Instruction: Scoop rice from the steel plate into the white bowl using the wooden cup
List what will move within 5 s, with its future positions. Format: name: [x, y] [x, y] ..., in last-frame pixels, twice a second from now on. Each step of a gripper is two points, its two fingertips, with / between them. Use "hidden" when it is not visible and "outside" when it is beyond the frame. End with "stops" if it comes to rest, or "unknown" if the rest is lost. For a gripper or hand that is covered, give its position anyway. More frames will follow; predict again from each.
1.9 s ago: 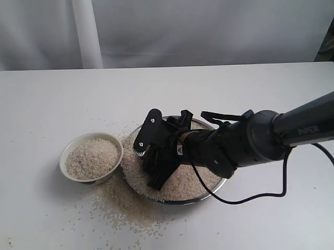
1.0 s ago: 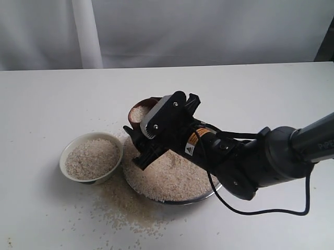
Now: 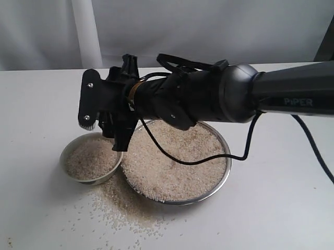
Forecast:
brown wooden cup: hidden hidden hidden hidden hidden [102, 110] [101, 111] [107, 110] [152, 91] [198, 72] [239, 70]
robot's right gripper: [102, 122]/[106, 86] [108, 135]/[102, 99] [107, 136]/[94, 102] [103, 136]/[82, 107] [113, 130]/[88, 105] [112, 125]/[82, 104] [108, 126]/[76, 107] [106, 132]/[82, 103] [90, 109]/[95, 64] [167, 76]/[193, 43] [227, 65]/[264, 51]

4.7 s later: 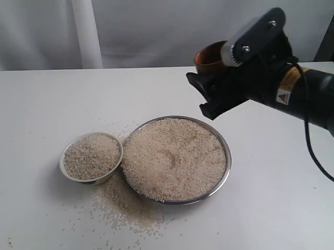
brown wooden cup: [216, 64] [254, 75] [286, 84] [289, 95] [278, 118] [272, 137] [271, 140] [272, 143] [272, 145] [272, 148] [272, 149]
robot's right gripper: [191, 76]/[221, 49] [240, 71]/[279, 57] [254, 82]/[294, 71] [261, 88]/[301, 79] [254, 112]/[290, 105] [247, 127]/[280, 121] [246, 132]/[279, 127] [246, 134]/[279, 128] [245, 130]/[284, 124] [250, 123]/[291, 117] [269, 82]/[319, 74]

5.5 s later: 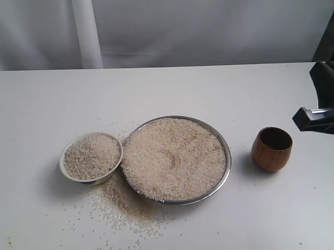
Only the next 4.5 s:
robot's right gripper: [315, 66]/[322, 66] [319, 70]/[319, 70] [332, 70]/[332, 70] outside outside outside outside outside stops

